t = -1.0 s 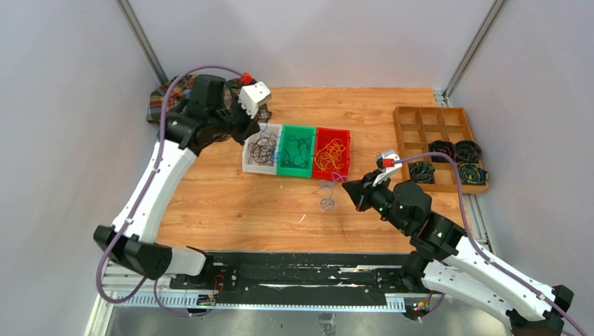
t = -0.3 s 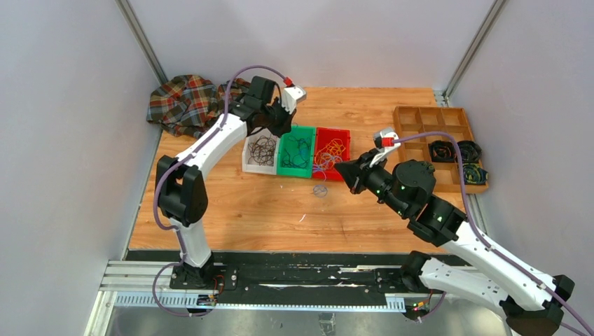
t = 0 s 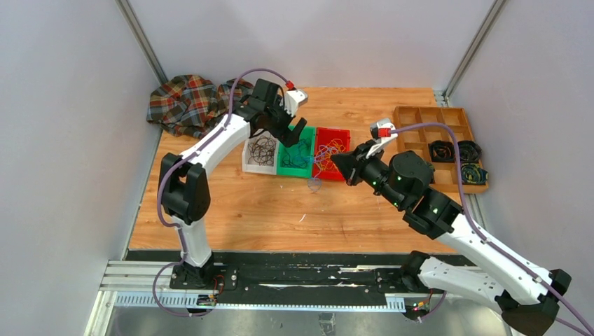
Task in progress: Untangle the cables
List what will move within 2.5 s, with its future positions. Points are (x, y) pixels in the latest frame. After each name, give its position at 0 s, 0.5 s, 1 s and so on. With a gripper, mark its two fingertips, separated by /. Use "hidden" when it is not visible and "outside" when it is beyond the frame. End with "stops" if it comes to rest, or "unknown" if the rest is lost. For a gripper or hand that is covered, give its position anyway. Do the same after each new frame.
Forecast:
thin blue cable: (318, 168) (306, 140) (299, 149) stops
robot's left gripper: (282, 125)/(298, 141) (226, 111)/(250, 125) (201, 143)/(228, 154) (198, 140)/(225, 151) (204, 150)/(230, 160) (213, 167)/(237, 173)
robot's right gripper: (331, 156)/(332, 155) (315, 129)/(316, 129) (298, 129)/(298, 129) (300, 143)/(308, 139) (300, 142)/(318, 133) (395, 158)/(417, 162)

